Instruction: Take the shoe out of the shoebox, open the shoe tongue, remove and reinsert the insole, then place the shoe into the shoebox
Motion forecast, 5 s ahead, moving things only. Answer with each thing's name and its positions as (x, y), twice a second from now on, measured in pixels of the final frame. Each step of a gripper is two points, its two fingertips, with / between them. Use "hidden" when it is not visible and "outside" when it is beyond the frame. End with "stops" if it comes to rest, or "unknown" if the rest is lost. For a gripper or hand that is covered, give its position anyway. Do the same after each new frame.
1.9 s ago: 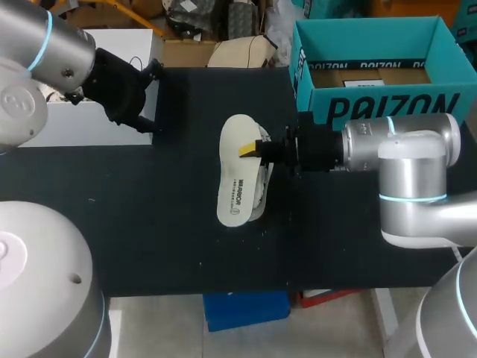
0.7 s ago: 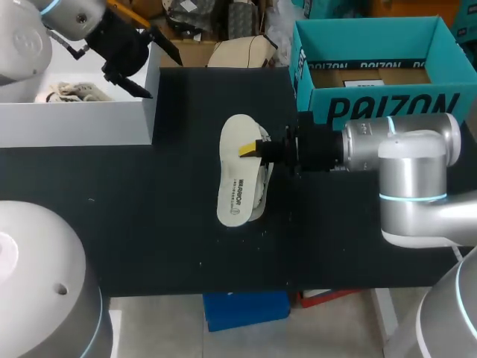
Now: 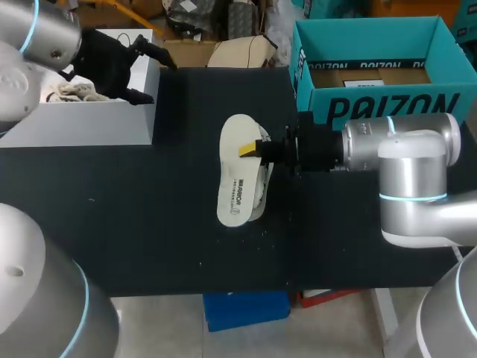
white insole with blue underside: (238, 170) (238, 170) (238, 170) (238, 170) (238, 170) (238, 170) (238, 170) (239, 170) (240, 170) (234, 168) (222, 164)
robot's left gripper: (177, 69)/(156, 99) (167, 82)/(154, 112) (166, 83)/(155, 113) (165, 102)/(163, 125) (166, 120)/(174, 142) (181, 147)/(189, 167) (207, 156)/(211, 176) (224, 171)/(226, 182) (239, 166)/(239, 172) (239, 166)/(239, 168) (224, 163)/(224, 164)
robot's right gripper: (238, 153)/(238, 155) (238, 153)/(238, 155) (238, 153)/(238, 155) (238, 153)/(238, 155) (238, 153)/(238, 155) (238, 153)/(238, 155) (238, 153)/(238, 155) (238, 153)/(238, 155) (238, 153)/(238, 155) (243, 148)/(245, 159) (271, 141)/(281, 164)

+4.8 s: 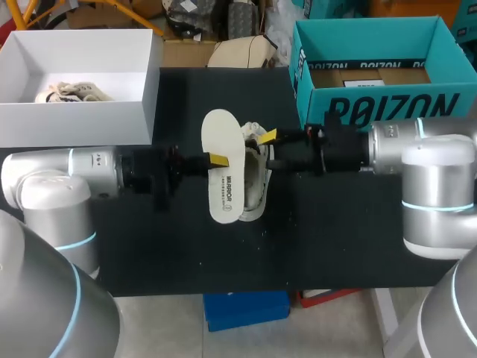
white insole with blue underside: (224, 166) (219, 162) (216, 165) (213, 161) (219, 168) (225, 177) (229, 185) (233, 193) (238, 191) stops
robot's left gripper: (227, 163)/(227, 165) (221, 159)/(220, 161) (221, 161)/(221, 163) (214, 156)/(213, 158) (222, 163)/(222, 165) (229, 171)/(229, 173) (232, 176)/(232, 178) (236, 192)/(235, 194) (242, 195)/(241, 196) (248, 189)/(246, 190) (244, 195)/(243, 196)
robot's right gripper: (259, 142)/(265, 163) (287, 142)/(299, 163) (293, 142)/(305, 163) (306, 155)/(330, 164) (312, 172)/(341, 179) (321, 175)/(351, 185) (341, 185)/(371, 195) (347, 186)/(376, 195) stops

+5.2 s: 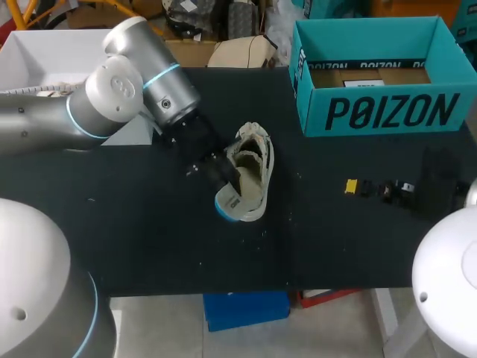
white insole with blue underside: (241, 192) (243, 186) (245, 186) (246, 185) (248, 183) (248, 181) (249, 179) (250, 177) (250, 175) (251, 172) (251, 170)
robot's left gripper: (242, 195)/(240, 196) (244, 189)/(242, 190) (251, 180)/(249, 182) (253, 173)/(250, 175) (259, 167)/(243, 181) (247, 187)/(240, 192) (244, 185)/(242, 186) (246, 181)/(245, 183) (246, 178)/(245, 179) (247, 174)/(246, 175) (248, 172)/(247, 173)

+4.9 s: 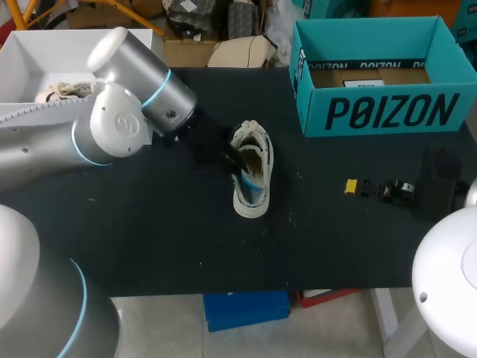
robot's left gripper: (248, 172)/(247, 173) (254, 171)/(244, 180) (244, 172)/(234, 180) (238, 181)/(235, 182) (244, 189)/(244, 189) (247, 192)/(243, 195) (240, 176)/(230, 181) (247, 183)/(247, 183) (249, 194)/(249, 194) (253, 190)/(253, 190) (251, 164)/(251, 164)

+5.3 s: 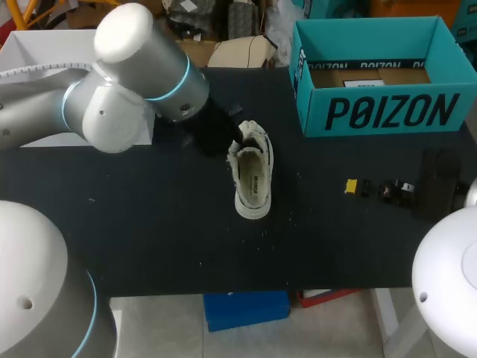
white insole with blue underside: (252, 176) (252, 176) (252, 176) (252, 176) (252, 176) (252, 176) (252, 176) (252, 176) (253, 176) (246, 158) (230, 102)
off-white sneaker: (252, 170) (252, 170) (252, 170) (252, 170) (252, 170) (252, 170) (252, 170) (252, 170) (253, 170) (246, 153) (229, 98)
robot's left gripper: (241, 145)/(232, 151) (231, 138)/(230, 138) (250, 145)/(250, 145) (252, 158)/(252, 158) (228, 146)/(226, 147) (234, 151)/(220, 154) (237, 163)/(223, 165) (240, 172)/(227, 173) (237, 172)/(236, 172) (239, 156)/(238, 156) (221, 103)/(219, 103)

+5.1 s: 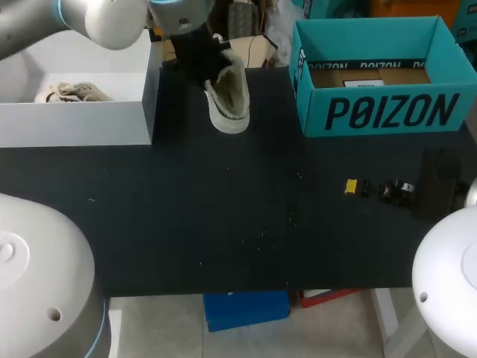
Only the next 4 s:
white insole with blue underside: (226, 89) (160, 39) hidden hidden hidden hidden hidden hidden hidden
off-white sneaker: (224, 85) (158, 39) (100, 27) (77, 33) (76, 41) (79, 53) (86, 76) stops
robot's left gripper: (212, 89)/(210, 89) (143, 44)/(142, 45) (90, 36)/(89, 37) (73, 44)/(73, 46) (76, 53)/(76, 54) (78, 58)/(77, 59) (79, 57)/(77, 67) (82, 50)/(79, 61) (78, 50)/(76, 63)

